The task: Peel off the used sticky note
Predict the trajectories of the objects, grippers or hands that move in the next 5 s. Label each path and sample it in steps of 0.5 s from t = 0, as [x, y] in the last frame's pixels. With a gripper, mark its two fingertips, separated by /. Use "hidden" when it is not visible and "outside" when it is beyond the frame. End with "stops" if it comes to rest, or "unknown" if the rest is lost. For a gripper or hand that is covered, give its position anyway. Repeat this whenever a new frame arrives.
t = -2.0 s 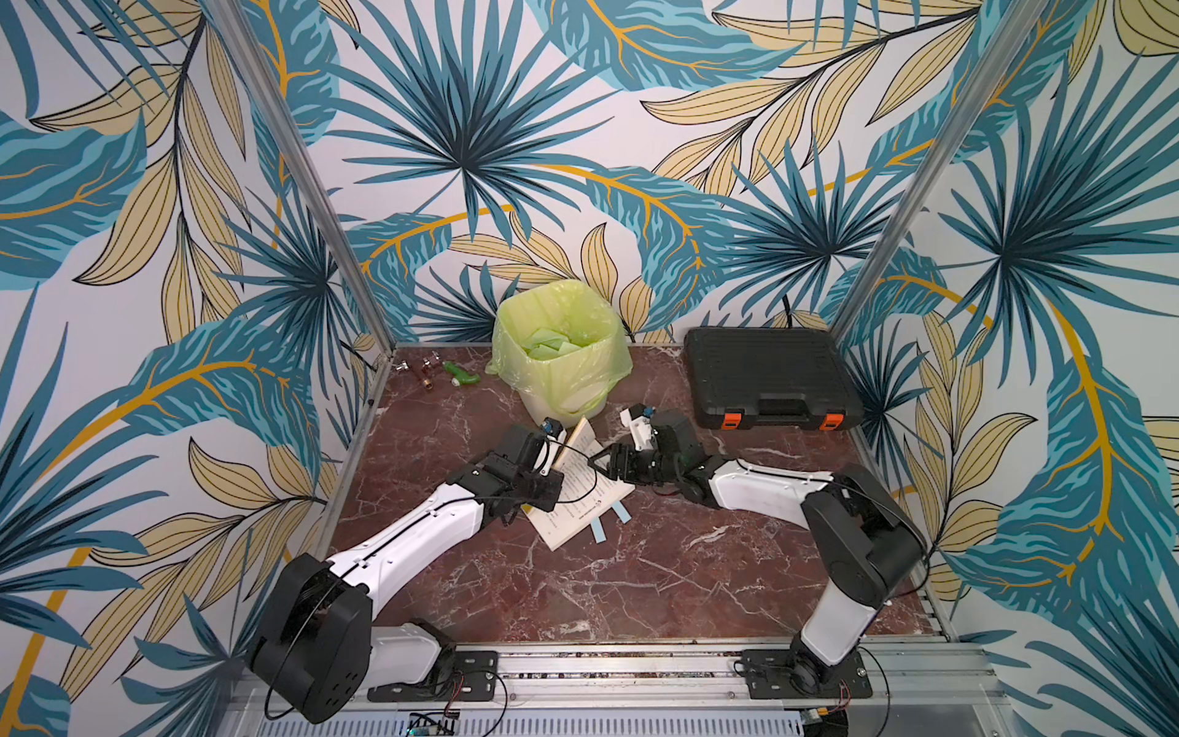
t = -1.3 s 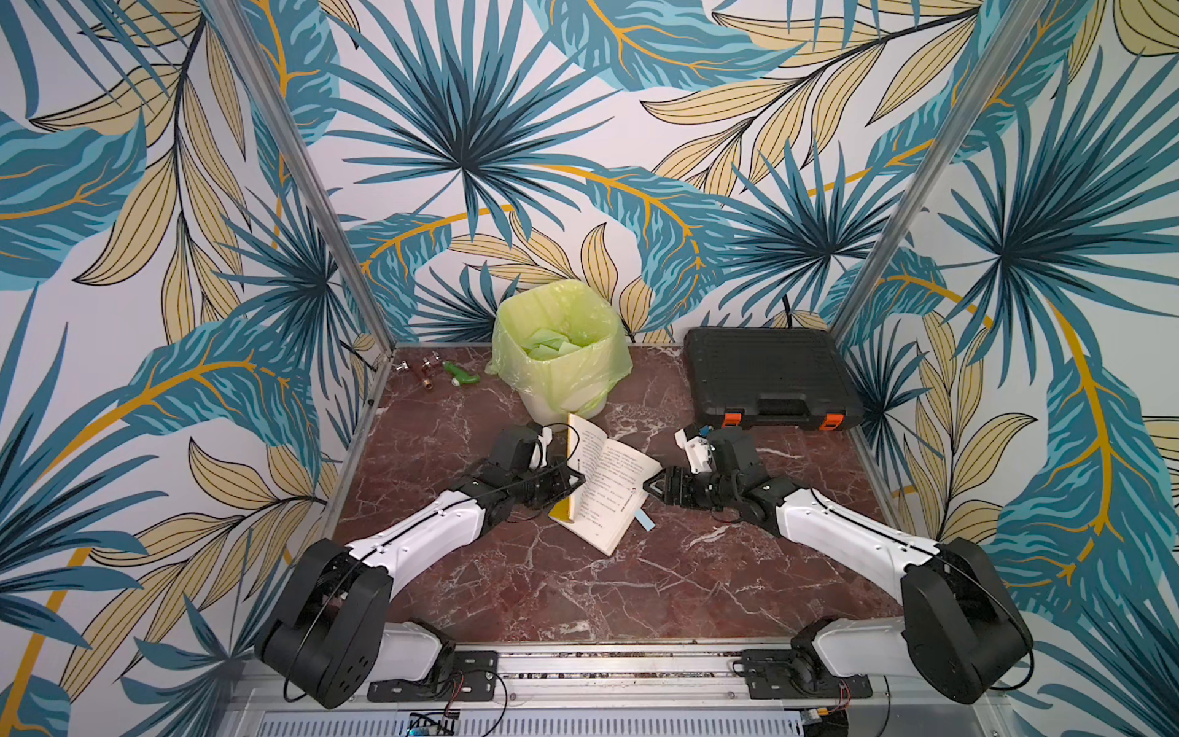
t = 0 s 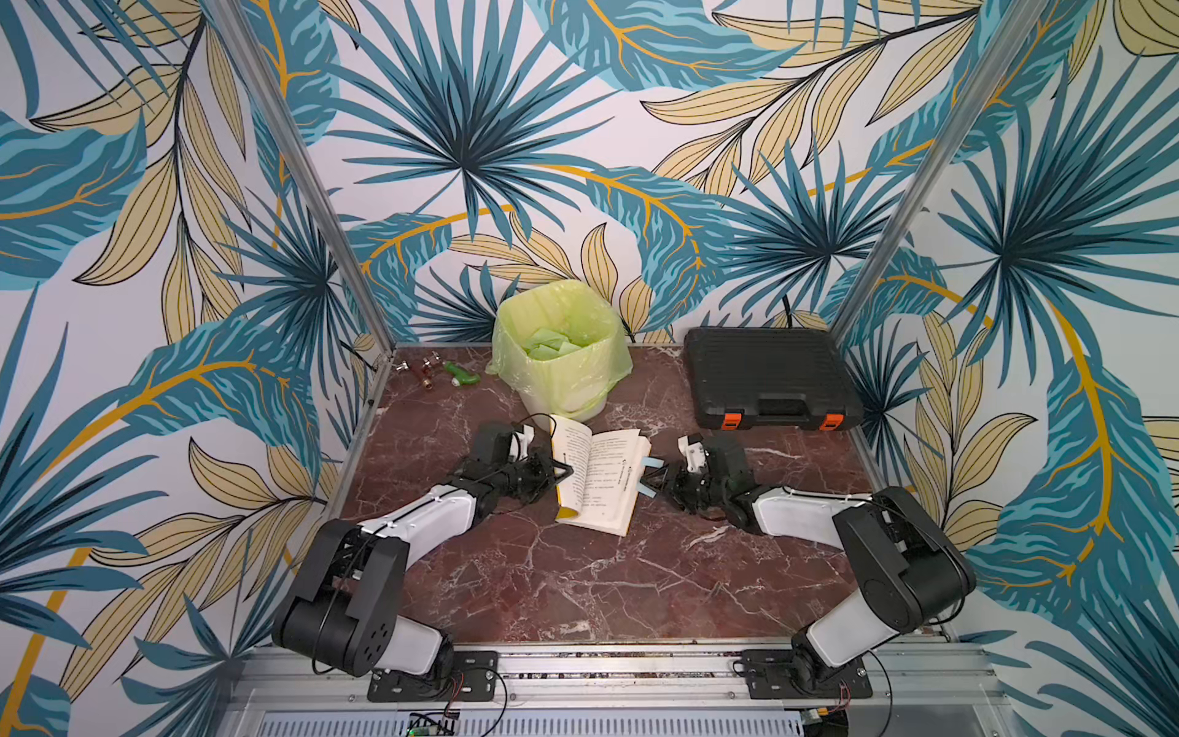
yellow paperback book: [599, 477] [597, 476] [596, 474] [594, 474] [593, 475] [589, 473] [585, 474] [582, 476] stops
blue sticky note: [645, 490] [645, 489] [645, 487] [645, 485] [655, 488] [656, 476] [653, 467] [654, 468] hidden hidden hidden
left gripper: [571, 468]/[571, 474] [570, 468]/[570, 474] [568, 468]/[568, 474] [566, 468]/[566, 474] [561, 470]/[561, 476] [559, 473]/[559, 478] [554, 470]/[551, 484] [546, 468]/[539, 489] [539, 474]/[534, 491] [534, 481]/[531, 494] [534, 492]/[533, 501]
right gripper: [647, 472]/[645, 483] [640, 478]/[641, 485] [642, 464]/[644, 470] [644, 451]/[646, 457] [632, 435]/[634, 441] [600, 422]/[602, 428] [570, 422]/[572, 427] [552, 429]/[553, 435] [540, 443]/[541, 449] [532, 451]/[534, 457] [532, 451]/[534, 457]

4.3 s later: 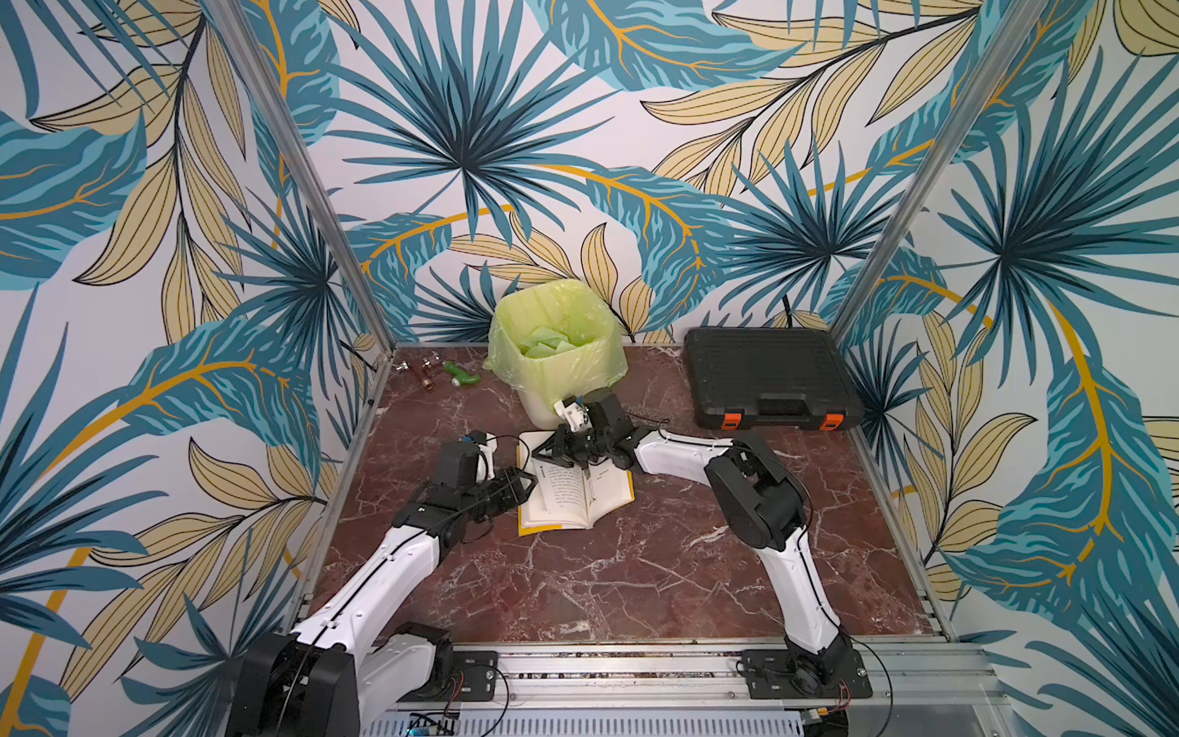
blue sticky note: hidden hidden hidden hidden hidden [625, 429] hidden [534, 470] stops
blue sticky note: hidden hidden hidden hidden hidden [639, 448] hidden [540, 492] stops
left gripper: [534, 477]/[531, 492] [534, 487]/[533, 498] [536, 495]/[536, 503] [547, 492]/[547, 503] [553, 492]/[553, 502] [558, 491]/[558, 500] [562, 488]/[561, 498] [543, 473]/[547, 486] [530, 467]/[533, 479] [528, 466]/[529, 475] [537, 460]/[537, 468]
right gripper: [532, 451]/[534, 457] [532, 451]/[534, 457] [533, 450]/[535, 456] [576, 436]/[579, 442] [612, 432]/[616, 439] [629, 434]/[632, 441] [620, 441]/[623, 449] [612, 461]/[614, 469] [601, 468]/[604, 476] stops

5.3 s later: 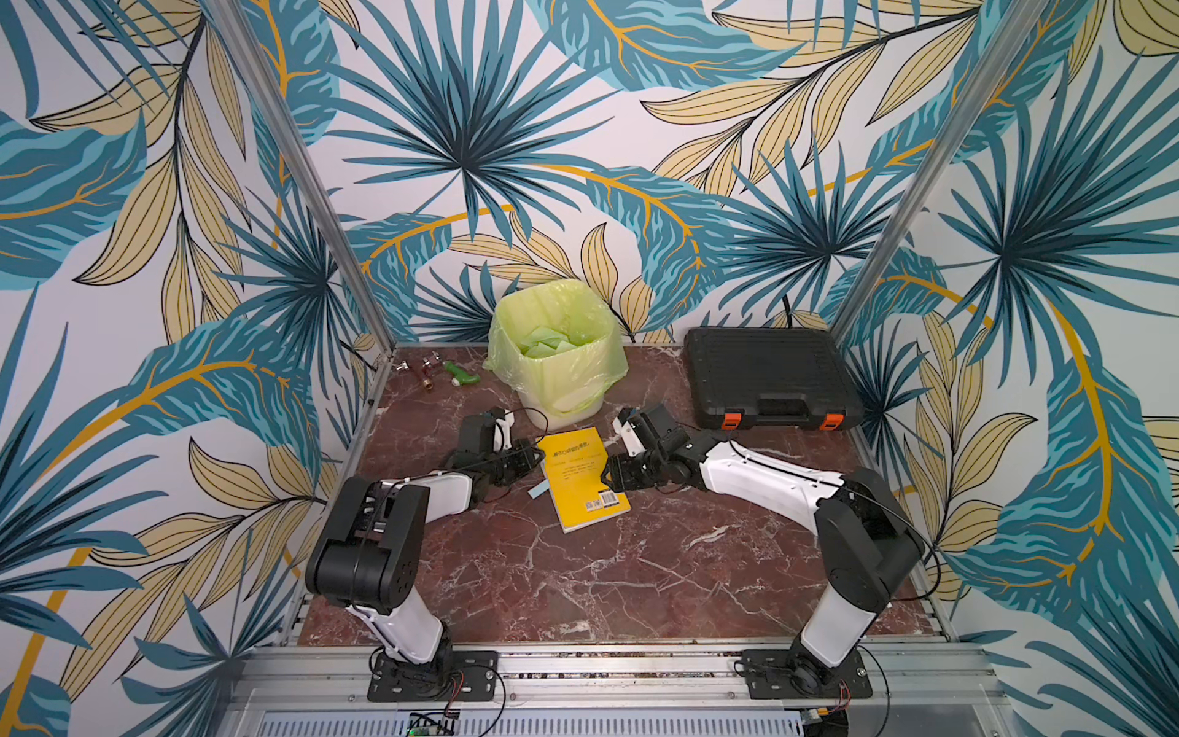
left gripper: [543, 451]/[543, 459] [556, 435]/[556, 442] [557, 435]/[557, 442] [557, 437]/[557, 445] [550, 450]/[550, 458] [549, 458]/[549, 466] [552, 459]/[552, 466] [551, 454]/[551, 461] [555, 426]/[555, 434] [558, 378]/[558, 388] [559, 360]/[558, 372]
right gripper: [601, 474]/[604, 481] [575, 497]/[578, 507] [553, 505]/[558, 513] [540, 509]/[545, 516] [558, 499]/[561, 508] [571, 494]/[573, 502] stops

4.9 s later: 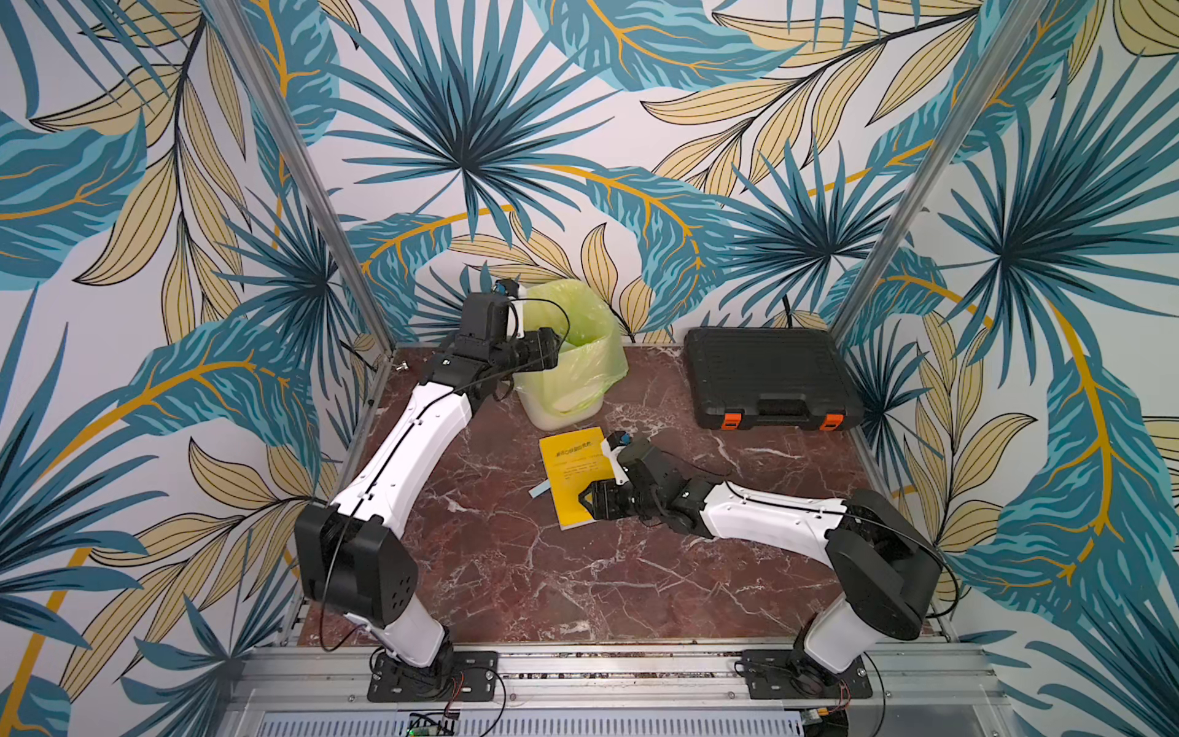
left gripper: [560, 339]/[560, 350] [554, 442]/[551, 459] [545, 473]/[543, 486] [540, 474]/[536, 488] [540, 476]/[533, 491] [542, 482]/[536, 494] [541, 485]/[538, 493] [536, 481]/[533, 491] [537, 479]/[533, 490] stops

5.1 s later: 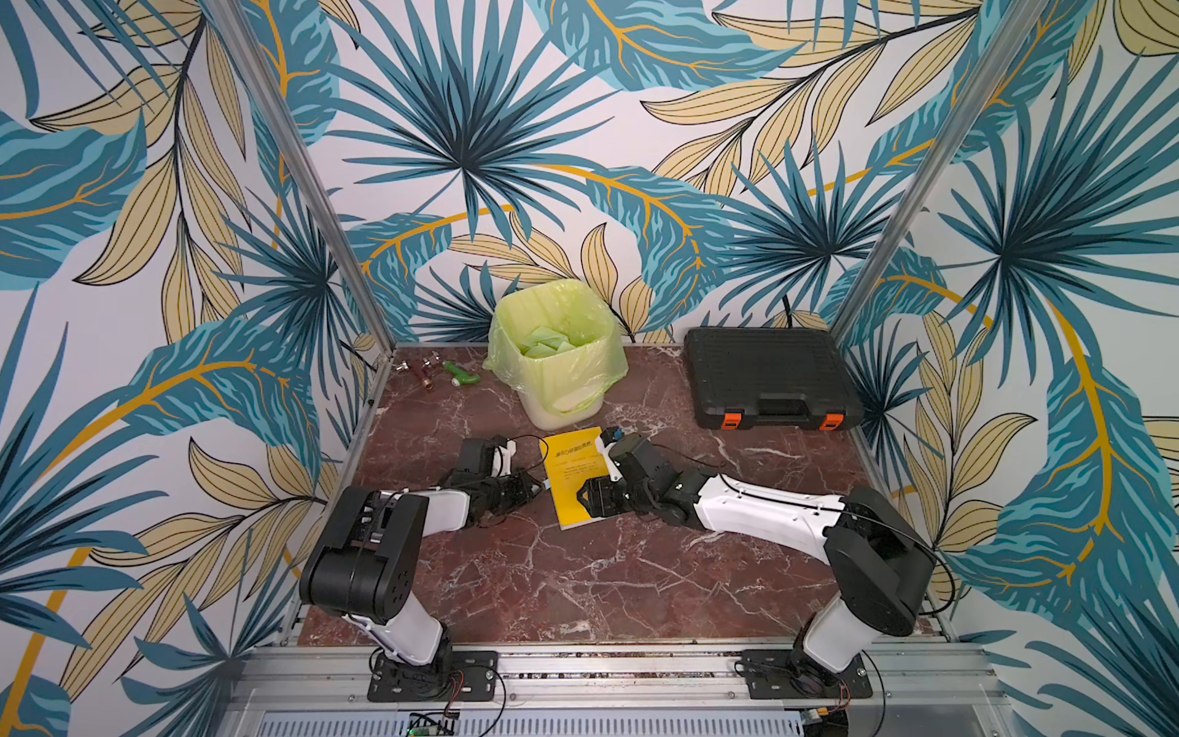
blue sticky note: [542, 488] hidden hidden hidden hidden [602, 437] [637, 440] hidden hidden hidden hidden
left gripper: [545, 485]/[543, 490] [545, 472]/[545, 479] [551, 466]/[551, 473] [551, 464]/[551, 471] [552, 460]/[551, 467] [562, 448]/[558, 458] [588, 451]/[585, 460] [607, 447]/[609, 455] [626, 444]/[634, 450] [620, 442]/[626, 447] [613, 440]/[619, 444]
right gripper: [577, 492]/[578, 499] [578, 496]/[580, 503] [554, 507]/[558, 516] [531, 509]/[536, 516] [548, 505]/[552, 513] [619, 483]/[620, 493] [631, 485]/[633, 492] [628, 485]/[630, 492] stops

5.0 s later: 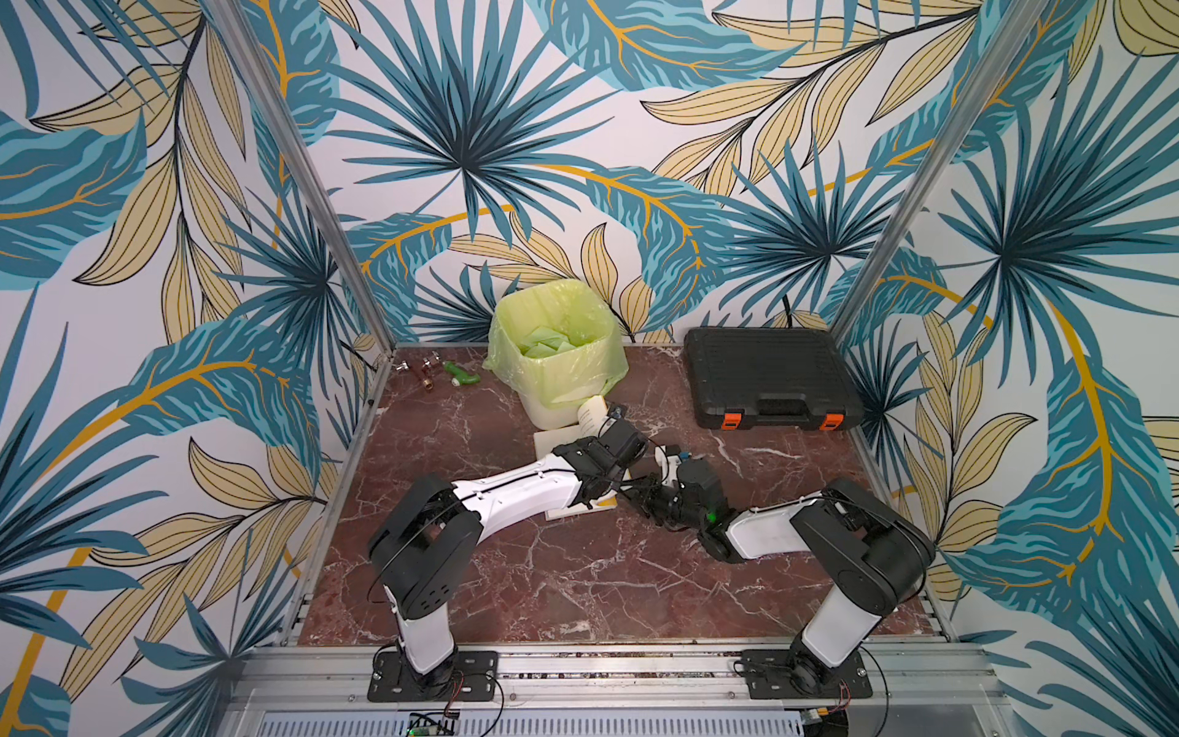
green sticky note: hidden hidden hidden hidden [571, 335] hidden [549, 345] stops
left gripper: [613, 440]/[619, 444] [606, 433]/[611, 437] [598, 426]/[603, 430] [582, 395]/[588, 399] [563, 349]/[572, 353] [585, 362]/[601, 366] [627, 414]/[643, 418] [628, 440]/[640, 445] [626, 439]/[634, 442] [623, 435]/[628, 439] [617, 420]/[623, 424]

